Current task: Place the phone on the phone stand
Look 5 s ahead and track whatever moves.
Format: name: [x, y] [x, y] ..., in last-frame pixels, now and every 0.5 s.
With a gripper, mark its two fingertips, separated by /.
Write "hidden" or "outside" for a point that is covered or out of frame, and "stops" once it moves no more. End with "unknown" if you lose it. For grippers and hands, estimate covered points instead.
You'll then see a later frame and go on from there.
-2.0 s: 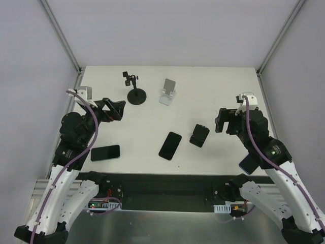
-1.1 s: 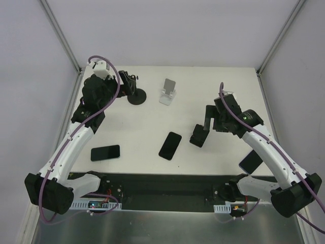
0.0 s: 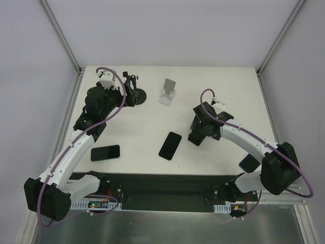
black phone stand: [198, 134] [203, 132] [203, 132] [203, 132] [203, 132] [203, 132] [208, 131] [206, 137] [194, 152] [199, 155] [205, 157]
robot's left gripper: [120, 90]/[137, 92] [120, 90]/[138, 92] [124, 91]/[141, 93] [126, 91]/[142, 94] [126, 91]/[142, 94] [126, 91]/[142, 94] [126, 91]/[142, 93] [126, 91]/[142, 93] [129, 91]/[145, 93] stops
robot's right gripper: [196, 128]/[213, 135] [202, 124]/[218, 129] [201, 122]/[219, 123] [198, 122]/[214, 129] [200, 120]/[213, 131] [202, 120]/[211, 128] [206, 120]/[216, 128] [204, 128]/[216, 129] [190, 148]/[202, 146] [193, 151]/[206, 151] [197, 151]/[210, 151]

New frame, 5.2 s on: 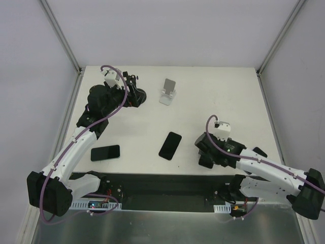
black phone stand: [207, 157] [217, 128] [224, 99] [222, 96] stops
robot's left gripper: [129, 90]/[145, 93] [129, 90]/[145, 93] [130, 91]/[145, 93] [130, 92]/[146, 94] [130, 91]/[146, 94] [135, 93]/[150, 97] [159, 133]/[176, 141] [161, 140]/[176, 148] [165, 143]/[180, 151] [164, 144]/[179, 153] [166, 147]/[176, 152]
robot's right gripper: [204, 147]/[217, 151] [219, 108]/[226, 120] [230, 90]/[232, 101] [225, 88]/[228, 99] [224, 83]/[232, 96] [200, 119]/[217, 121] [208, 136]/[225, 137] [210, 142]/[227, 142] [207, 144]/[224, 143] stops

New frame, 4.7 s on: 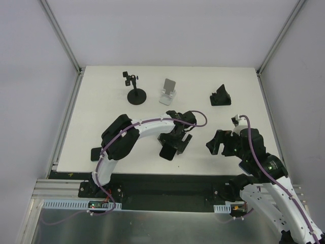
black phone: [171, 146] [170, 146] [167, 149] [165, 151] [165, 151] [166, 148] [215, 107] [230, 81] [226, 83] [222, 87] [220, 89]
robot's left gripper: [165, 146]/[179, 154] [166, 146]/[176, 152] [159, 149]/[169, 155] [160, 149]/[170, 156] [160, 149]/[170, 156] [160, 146]/[170, 154] [133, 78]/[154, 79] [113, 92]/[131, 90] [115, 90]/[133, 89] [117, 89]/[135, 89] [118, 89]/[136, 90]
robot's right gripper: [207, 144]/[224, 143] [208, 145]/[224, 148] [197, 141]/[210, 147] [177, 136]/[184, 139] [170, 142]/[174, 143] [172, 141]/[172, 141] [219, 107]/[220, 107] [236, 79]/[237, 80] [229, 81]/[229, 82] [226, 85]/[227, 85] [225, 88]/[226, 88]

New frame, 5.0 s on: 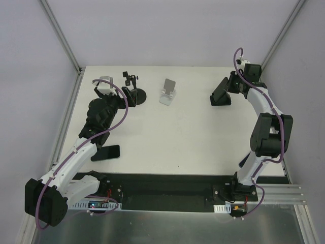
silver phone stand: [168, 92] [168, 92] [168, 92] [168, 92] [168, 92] [166, 92] [164, 92] [192, 109] [220, 113] [223, 111] [222, 110]
robot's left gripper: [118, 89]/[136, 90] [119, 89]/[137, 90] [127, 89]/[144, 92] [147, 93]/[160, 96] [144, 93]/[159, 97] [142, 91]/[157, 95] [142, 92]/[157, 96] [140, 92]/[155, 96] stops
robot's right gripper: [225, 88]/[226, 88] [225, 88]/[226, 88] [219, 88]/[232, 90] [221, 92]/[238, 96] [177, 83]/[188, 83] [171, 83]/[176, 83] [171, 85]/[171, 85] [195, 107]/[195, 107] [233, 110]/[233, 110] [231, 107]/[231, 108] [230, 106]/[230, 106]

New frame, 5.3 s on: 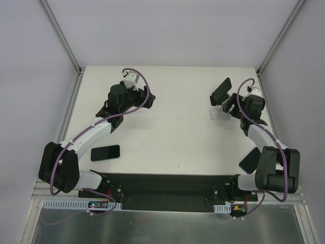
black phone: [105, 153] [105, 153] [105, 153] [105, 153] [105, 153] [105, 153] [105, 153] [106, 153] [111, 151] [120, 147] [125, 143]
robot's left gripper: [139, 92]/[155, 96] [127, 101]/[143, 99] [116, 143]/[131, 132] [111, 161]/[114, 143] [112, 158]/[111, 140] [114, 159]/[112, 142] [113, 160]/[111, 145] [113, 158]/[112, 147] [117, 156]/[117, 144] [129, 152]/[129, 139] [131, 149]/[131, 136]
robot's right gripper: [224, 105]/[236, 109] [214, 110]/[229, 115] [160, 135]/[175, 129] [160, 132]/[175, 125] [161, 133]/[175, 126] [160, 133]/[174, 126] [159, 134]/[173, 126] [159, 135]/[173, 128] [151, 137]/[164, 129] [131, 150]/[143, 142] [130, 146]/[136, 143]

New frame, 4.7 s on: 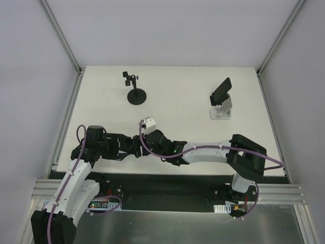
black phone: [123, 145] [127, 142] [171, 134] [183, 151] [180, 156] [180, 154] [179, 146] [205, 122] [226, 100] stops
robot's left gripper: [130, 151]/[130, 138] [132, 148]/[131, 135] [135, 133]/[142, 126] [177, 134]/[178, 140] [180, 153]/[179, 155] [180, 152]/[179, 153] [178, 144]/[177, 145] [168, 75]/[173, 84] [162, 99]/[169, 107] [162, 96]/[169, 106] [162, 96]/[168, 105]
robot's right gripper: [131, 148]/[141, 143] [131, 144]/[131, 143] [170, 135]/[171, 135] [189, 150]/[190, 150] [187, 154]/[188, 154] [184, 150]/[188, 144] [183, 144]/[183, 144] [216, 110]/[217, 110] [228, 96]/[230, 96] stops

